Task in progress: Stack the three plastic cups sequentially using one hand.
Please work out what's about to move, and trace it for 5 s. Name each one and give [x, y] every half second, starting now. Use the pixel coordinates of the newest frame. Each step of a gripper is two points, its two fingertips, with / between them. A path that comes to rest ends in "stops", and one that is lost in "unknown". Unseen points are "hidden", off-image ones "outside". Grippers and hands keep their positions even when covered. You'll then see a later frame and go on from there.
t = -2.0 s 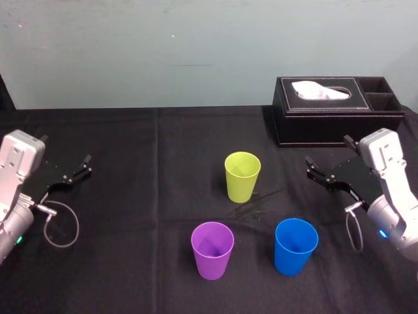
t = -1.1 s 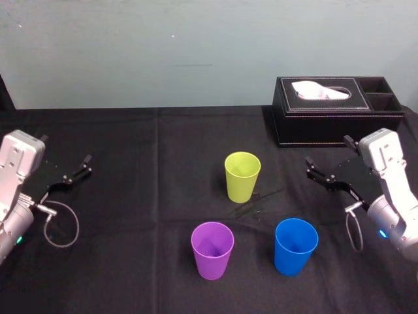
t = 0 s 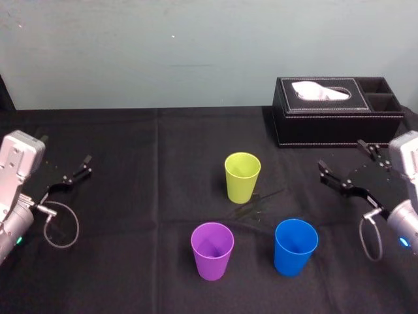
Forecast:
blue plastic cup: [295, 247] [295, 247] [295, 247] [295, 247] [295, 247] [295, 247] [295, 247] [295, 247] [296, 246] [296, 245] [300, 217]
robot's right gripper: [318, 158]/[354, 140] [335, 179]/[369, 155] [341, 206]/[369, 177] [327, 242]/[349, 207] [311, 262]/[331, 227] [299, 269]/[318, 235] [289, 265]/[307, 232] [275, 254]/[294, 222] [275, 252]/[293, 223] [277, 249]/[291, 226] [278, 220]/[296, 197]

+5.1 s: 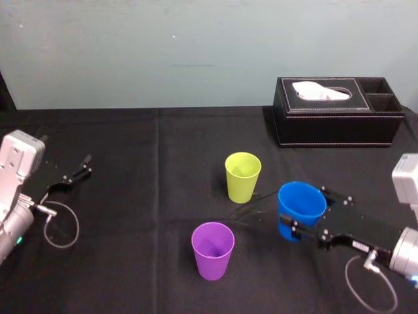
blue plastic cup: [300, 210] [290, 165] [274, 145] [263, 145] [253, 145] [245, 147] [245, 150] [244, 157] [243, 172] stops
robot's right gripper: [279, 211]/[297, 188] [268, 166]/[287, 144] [252, 145]/[271, 124] [234, 141]/[253, 123] [228, 142]/[247, 124] [226, 146]/[244, 129] [226, 150]/[244, 132] [224, 152]/[246, 131] [223, 153]/[248, 130] [232, 161]/[256, 134] [255, 198]/[273, 165]

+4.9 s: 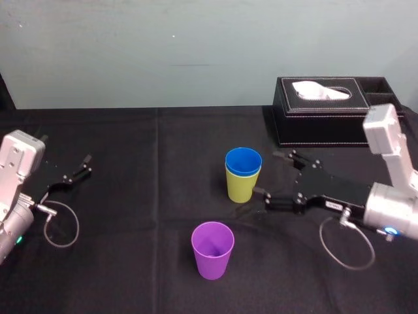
purple plastic cup: [212, 250] [212, 250] [212, 250] [212, 250] [212, 250] [212, 250] [212, 251] [212, 250] [214, 245] [225, 217] [240, 175]
robot's right gripper: [251, 190]/[270, 158] [257, 239]/[270, 200] [244, 269]/[254, 228] [232, 273]/[242, 233] [222, 270]/[231, 230] [209, 271]/[219, 232] [201, 268]/[212, 229] [203, 262]/[210, 233] [203, 260]/[211, 231] [213, 226]/[226, 199] [228, 177]/[244, 152]

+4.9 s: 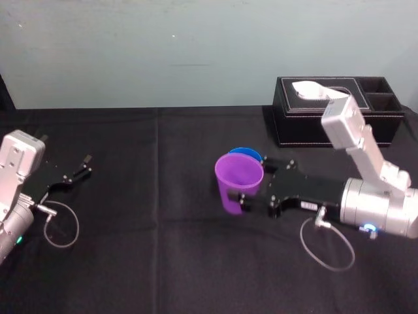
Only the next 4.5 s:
purple plastic cup: [238, 182] [247, 148] [247, 138] [246, 138] [245, 145] [244, 158] [244, 167] stops
robot's right gripper: [225, 189]/[241, 164] [235, 146]/[252, 126] [233, 138]/[252, 121] [231, 139]/[250, 123] [231, 148]/[249, 132] [229, 149]/[250, 130] [228, 150]/[252, 128] [254, 143]/[281, 121] [293, 153]/[321, 132] [302, 159]/[330, 139]

